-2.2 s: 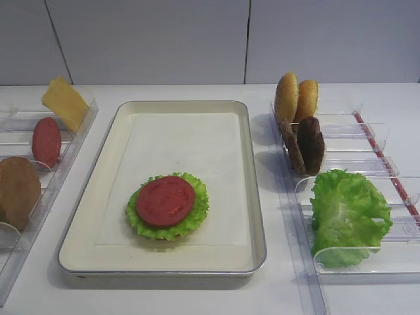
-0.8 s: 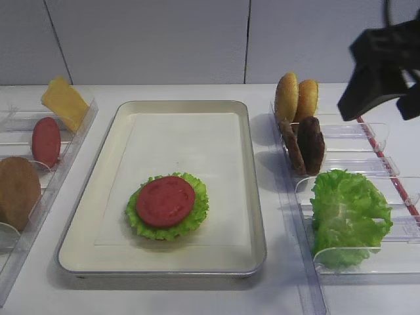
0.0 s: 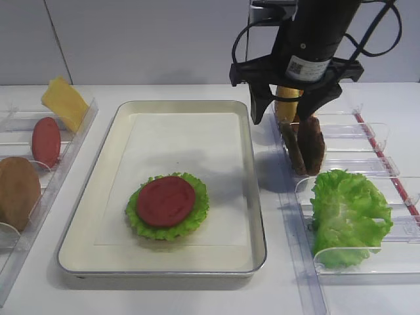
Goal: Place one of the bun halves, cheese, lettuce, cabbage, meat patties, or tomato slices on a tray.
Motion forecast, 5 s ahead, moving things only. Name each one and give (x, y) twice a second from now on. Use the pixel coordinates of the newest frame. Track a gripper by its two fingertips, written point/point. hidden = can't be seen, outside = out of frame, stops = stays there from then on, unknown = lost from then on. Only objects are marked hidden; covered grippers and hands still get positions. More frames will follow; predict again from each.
brown meat patty: (292, 147) (292, 147) (294, 147) (291, 132) (284, 108) (224, 118) (172, 158) (162, 167) (159, 180) (159, 183) (159, 190)
robot's right gripper: (256, 118)/(292, 116) (261, 137)/(295, 133) (273, 141)/(291, 139) (286, 129)/(297, 127) (276, 96)/(288, 96) (218, 96)/(229, 98) (160, 133)/(169, 138) (166, 150)/(173, 157) (166, 166)/(173, 173) (167, 171)/(174, 178) (167, 178)/(174, 185)

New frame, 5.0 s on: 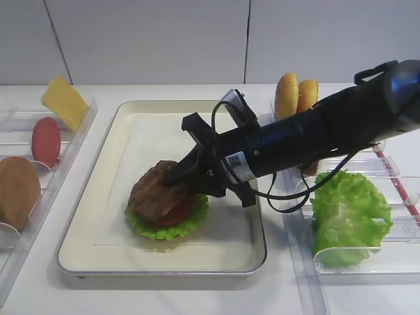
robot's right gripper: (167, 178)/(174, 185) (166, 180)/(175, 190) (164, 180)/(175, 191) (168, 183)/(179, 194) (174, 182)/(185, 194) (187, 186)/(198, 197) (197, 165)/(208, 177) (247, 157)/(263, 166) outside outside outside

